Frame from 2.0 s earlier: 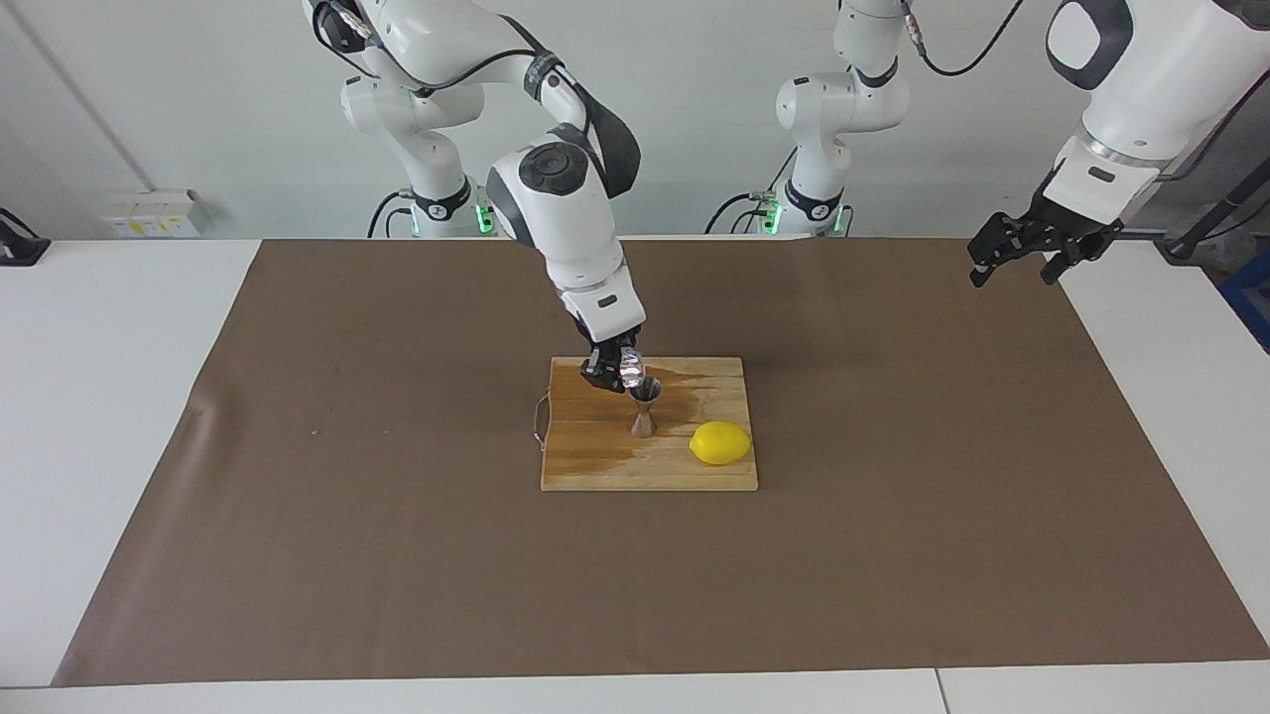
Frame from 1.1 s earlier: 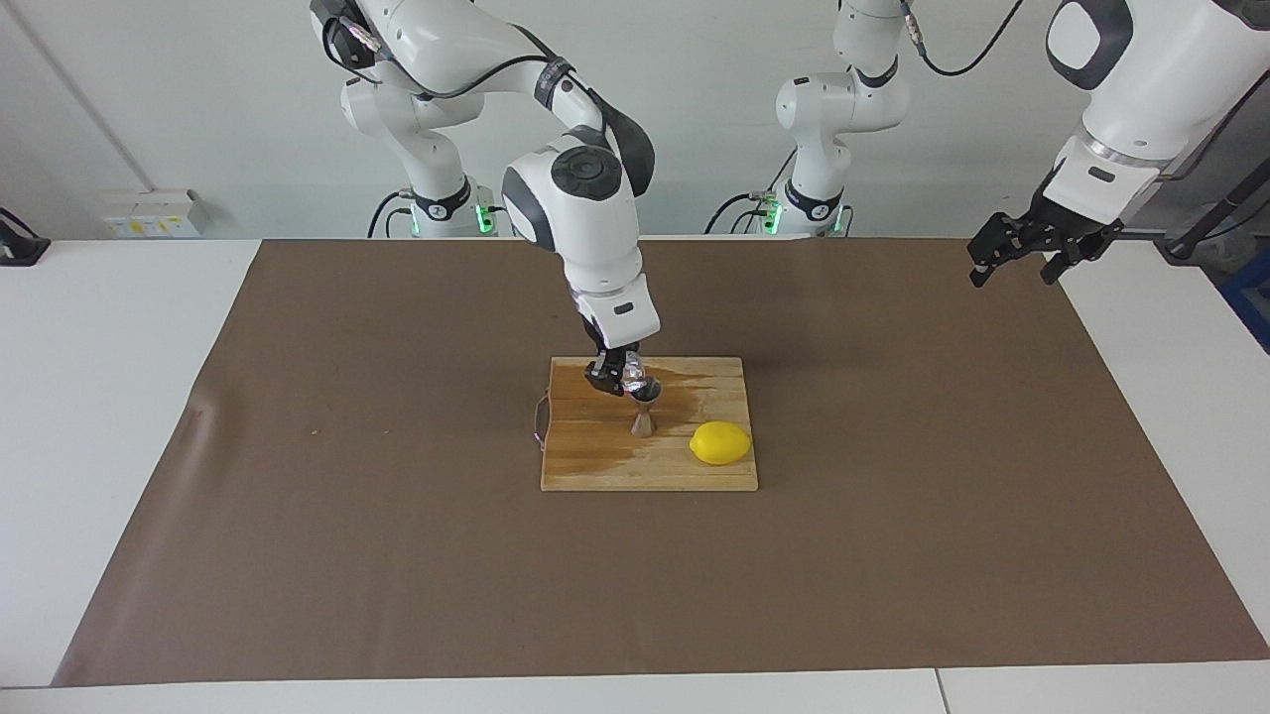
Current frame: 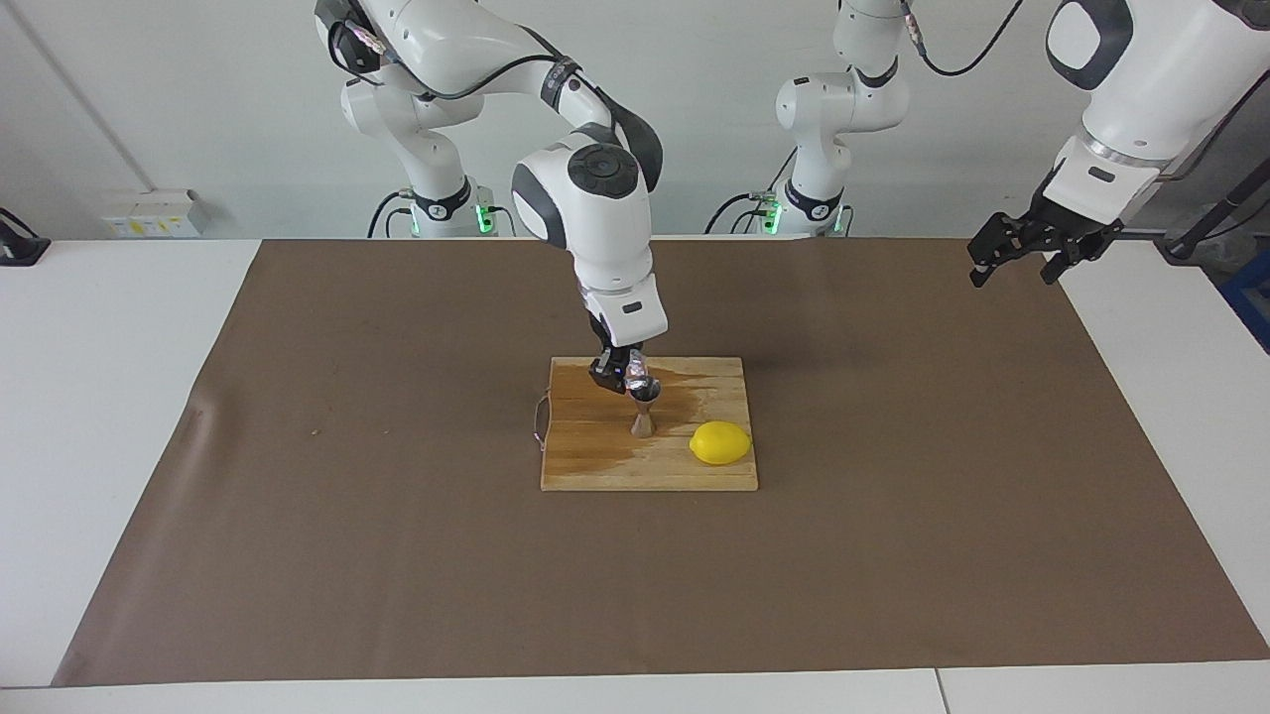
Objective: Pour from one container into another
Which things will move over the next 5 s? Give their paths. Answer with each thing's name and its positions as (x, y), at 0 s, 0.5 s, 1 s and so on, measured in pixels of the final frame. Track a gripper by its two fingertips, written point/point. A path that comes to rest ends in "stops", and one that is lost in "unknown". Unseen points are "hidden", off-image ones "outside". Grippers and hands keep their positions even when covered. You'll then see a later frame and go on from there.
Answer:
small clear glass: (635, 369) (637, 371) (639, 373) (639, 373) (639, 373) (639, 373) (635, 367) (597, 365) (497, 392) (416, 417) (382, 429)
robot's right gripper: (620, 391)/(633, 367) (621, 393)/(635, 370) (624, 393)/(638, 370) (624, 394)/(637, 371) (622, 394)/(635, 371) (622, 394)/(635, 371) (625, 391)/(637, 367) (597, 382)/(609, 354) (491, 422)/(503, 391) (404, 443)/(414, 413) (377, 454)/(391, 427)

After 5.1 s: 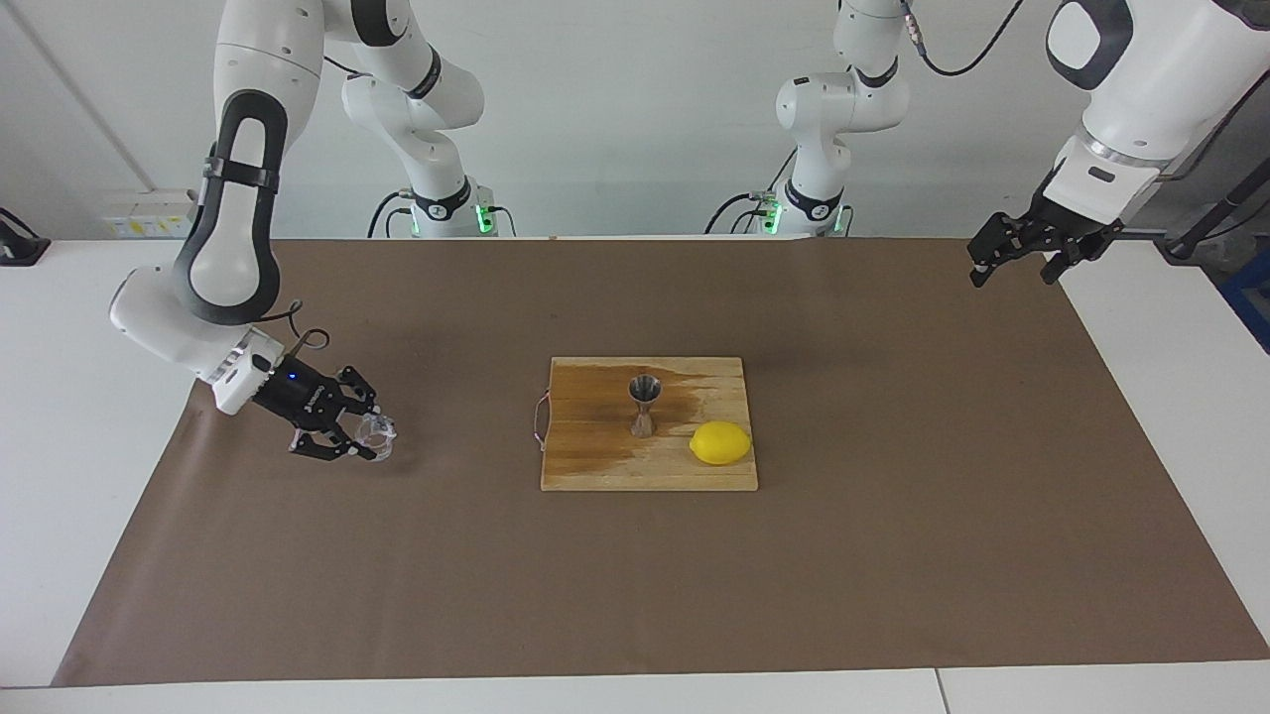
robot's right gripper: (375, 456)/(389, 431) (368, 452)/(383, 428) (384, 439)/(396, 415) (377, 435)/(389, 411) (380, 433)/(391, 410) (365, 442)/(385, 401) (325, 440)/(359, 387) (317, 431)/(364, 376) (302, 391)/(370, 360) (283, 304)/(355, 303) (255, 271)/(326, 276)

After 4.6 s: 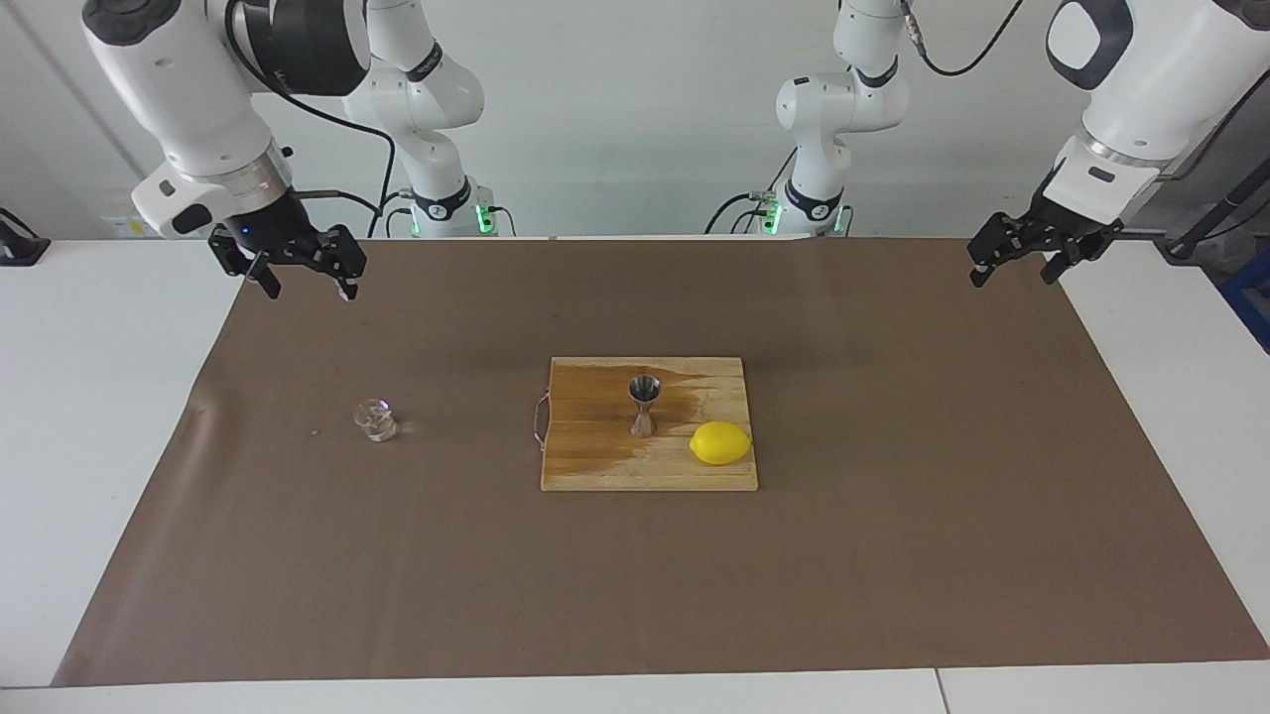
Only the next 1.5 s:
robot's right gripper: (278, 292)/(350, 294) (249, 270)/(319, 275) (224, 244)/(299, 254) (239, 223)/(314, 230)

